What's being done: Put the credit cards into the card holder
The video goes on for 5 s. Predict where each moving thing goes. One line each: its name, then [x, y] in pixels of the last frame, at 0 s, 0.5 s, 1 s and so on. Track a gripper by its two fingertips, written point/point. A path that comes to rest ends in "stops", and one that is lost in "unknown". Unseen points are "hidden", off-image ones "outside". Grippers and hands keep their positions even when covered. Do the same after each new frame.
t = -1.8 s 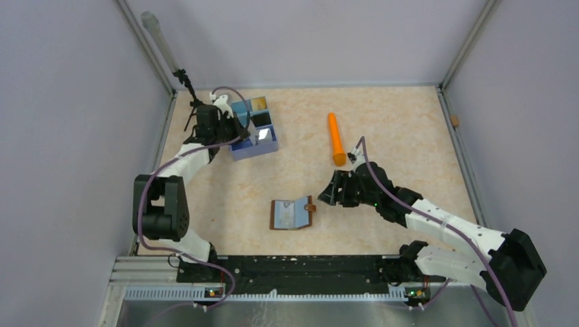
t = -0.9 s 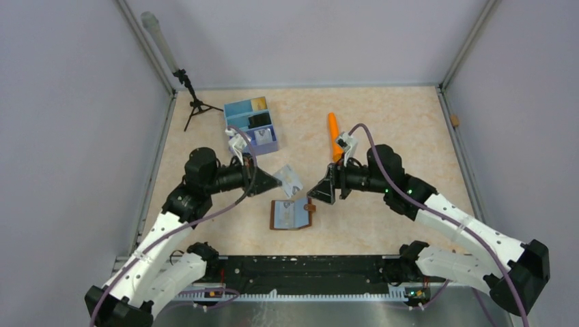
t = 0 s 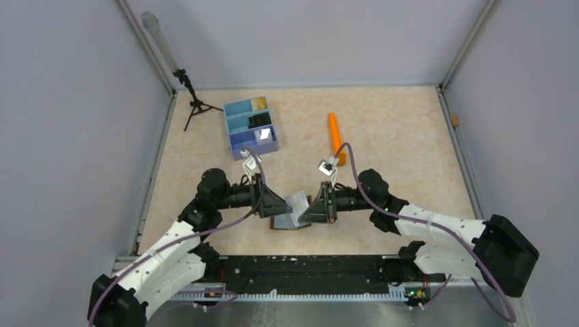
silver credit card: [299, 207] [302, 201] [301, 198] [287, 199] [280, 205] [282, 209] [289, 212] [289, 213] [290, 214] [292, 216] [294, 217]
robot's left gripper: [289, 203]/[292, 208] [298, 202]/[300, 206] [302, 202]/[302, 202] [286, 199]/[286, 199] [278, 206]/[278, 206] [282, 210]/[282, 210] [292, 212]/[292, 212] [291, 216]/[291, 216] [295, 215]/[295, 215] stops
robot's right gripper: [298, 219]/[298, 219] [300, 214]/[300, 214] [300, 214]/[301, 213] [309, 219]/[321, 216] [302, 216]/[318, 214] [304, 214]/[317, 212] [313, 214]/[316, 214] stops

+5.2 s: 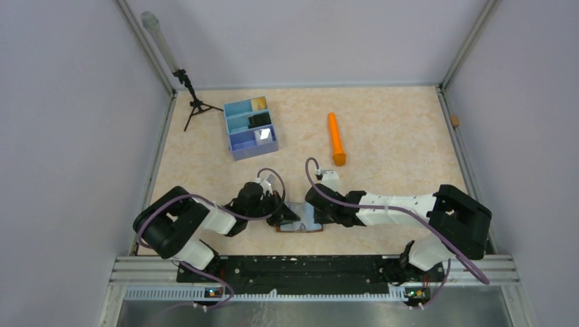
silver credit card: [295, 218] [296, 218] [299, 221] [299, 222] [301, 222] [304, 223] [309, 223] stops
robot's left gripper: [299, 218]/[299, 218] [302, 219]/[302, 219] [304, 218]/[305, 217] [295, 213]/[304, 210] [292, 215]/[301, 213] [301, 216]/[308, 214] [307, 215]/[313, 213] [308, 214]/[315, 211] [312, 215]/[318, 212] [313, 215]/[321, 213] [308, 213]/[318, 212]
robot's right gripper: [314, 216]/[319, 215] [316, 217]/[324, 216] [323, 217]/[323, 217] [322, 216]/[322, 216] [321, 215]/[321, 215] [321, 216]/[321, 216] [320, 217]/[327, 217] [330, 216]/[341, 217] [329, 218]/[332, 218] [332, 218]/[332, 218] [326, 210]/[327, 210]

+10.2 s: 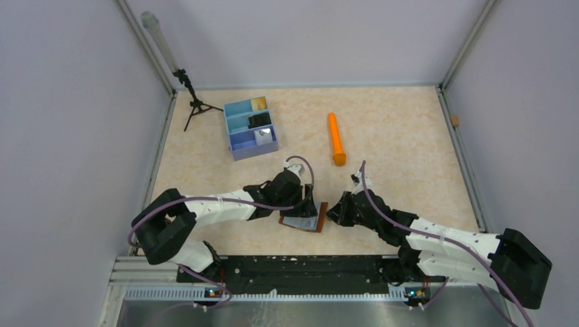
brown card holder with blue sleeves: [303, 216] [303, 216] [303, 216] [303, 216] [304, 216] [304, 216] [305, 215] [306, 214] [308, 214] [312, 215] [316, 216]
robot's left gripper: [300, 212]/[316, 213] [297, 211]/[316, 212] [297, 214]/[316, 217] [296, 212]/[317, 216] [294, 213]/[316, 218] [300, 214]/[322, 220] [298, 214]/[319, 221] [293, 211]/[314, 218] [290, 209]/[312, 215] [288, 208]/[313, 214] [295, 209]/[320, 215]
robot's right gripper: [327, 213]/[327, 213] [327, 213]/[327, 213] [327, 213]/[327, 213] [327, 213]/[327, 213] [327, 213]/[328, 213] [328, 213]/[328, 213] [328, 213]/[329, 213] [329, 212]/[329, 212] [329, 212]/[329, 212] [334, 213]/[334, 213] [340, 215]/[341, 215]

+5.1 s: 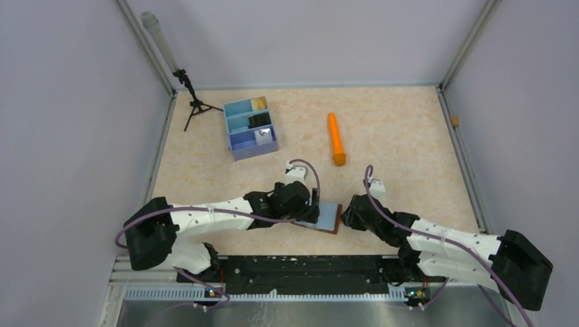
robot's left gripper: [293, 207]/[317, 211] [257, 173]/[282, 170] [239, 128]/[262, 123] [242, 113]/[261, 111] [245, 119]/[261, 116] [246, 123]/[260, 121] [246, 122]/[256, 121] [244, 123]/[250, 122] [245, 123]/[246, 123] [245, 119]/[245, 119] [240, 122]/[248, 120]
robot's right gripper: [342, 215]/[348, 217] [336, 202]/[356, 204] [334, 192]/[354, 192] [335, 190]/[353, 191] [333, 191]/[351, 192] stops

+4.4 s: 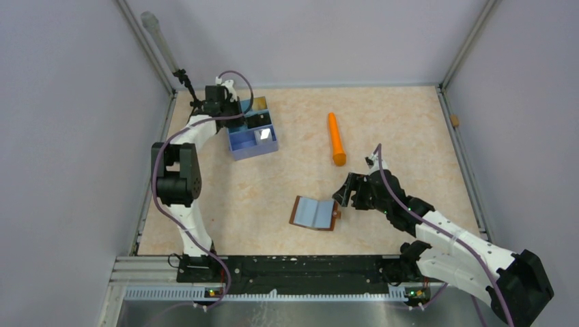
black credit card: [258, 119] [258, 119] [256, 119] [254, 118] [252, 118] [248, 111] [254, 117] [282, 156] [305, 192] [311, 199] [315, 201]
robot's left gripper: [245, 122]/[245, 122] [240, 120]/[246, 118] [242, 121]/[253, 119] [245, 123]/[253, 121] [248, 121]/[250, 120] [243, 114]/[243, 114] [236, 96]/[236, 96] [281, 157]/[281, 157] [299, 194]/[299, 194] [302, 191]/[304, 193] [293, 203]/[308, 203]
robot's right gripper: [334, 195]/[351, 197] [334, 195]/[351, 196] [334, 195]/[351, 197] [334, 195]/[351, 197] [334, 195]/[351, 197] [334, 195]/[351, 197] [336, 195]/[353, 196] [322, 190]/[337, 185] [313, 199]/[316, 194] [313, 202]/[313, 202] [319, 212]/[319, 212]

